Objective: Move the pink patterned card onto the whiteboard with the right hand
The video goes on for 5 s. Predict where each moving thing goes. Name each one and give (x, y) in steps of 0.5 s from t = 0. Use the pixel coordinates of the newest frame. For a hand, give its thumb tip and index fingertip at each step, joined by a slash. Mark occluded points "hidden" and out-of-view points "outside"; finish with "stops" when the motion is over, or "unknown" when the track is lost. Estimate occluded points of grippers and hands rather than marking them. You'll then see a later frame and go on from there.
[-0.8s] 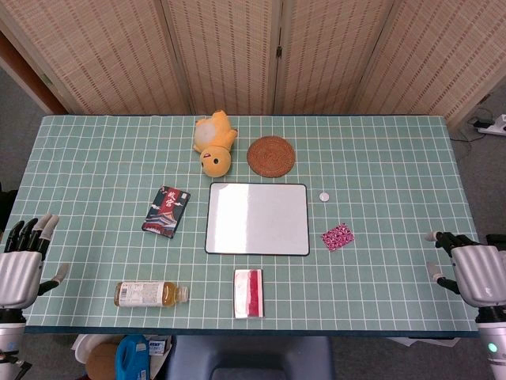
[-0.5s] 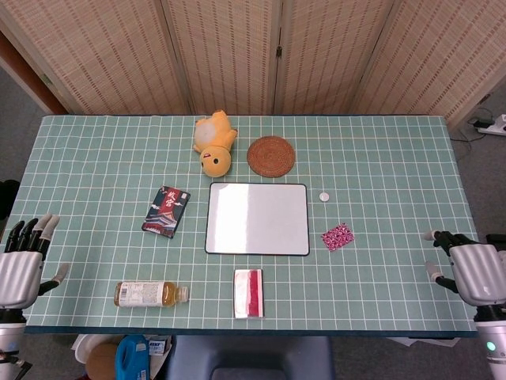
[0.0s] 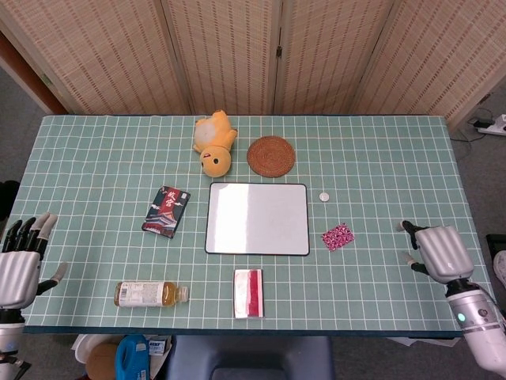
pink patterned card: (338, 237) (338, 237) (338, 237) (338, 237) (338, 237) (338, 237) (338, 237) (332, 234) (318, 231) (280, 226) (271, 222)
left robot hand: (64, 265)/(55, 215) (61, 268)/(49, 218) stops
right robot hand: (405, 254)/(398, 226) (363, 243)/(352, 221) (346, 246)/(335, 224) (344, 248)/(330, 224) (343, 248)/(330, 225) (343, 248)/(330, 225) (343, 248)/(331, 226) (338, 245)/(327, 224) (325, 241)/(313, 220) (287, 235)/(275, 215) (289, 224)/(274, 195)

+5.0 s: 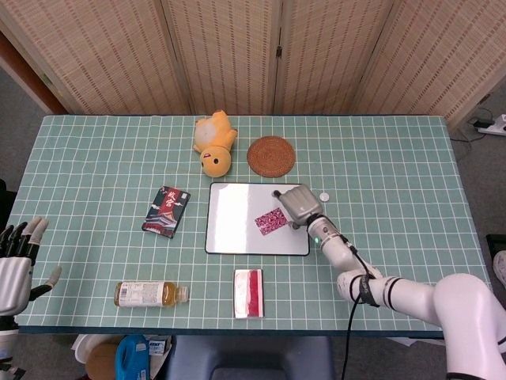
small white round magnet: (324, 197) (324, 197) (324, 197) (324, 197) (321, 197) (306, 201) (280, 213) (272, 221) stops
right robot hand: (289, 224)/(274, 195) (322, 200)/(314, 179) (323, 202)/(319, 188) (323, 202)/(320, 192) (321, 201)/(317, 192) (306, 206)/(302, 196) (282, 218)/(276, 208) (275, 225)/(266, 211) (295, 217)/(283, 195) (349, 212)/(342, 189) (391, 221)/(387, 197)

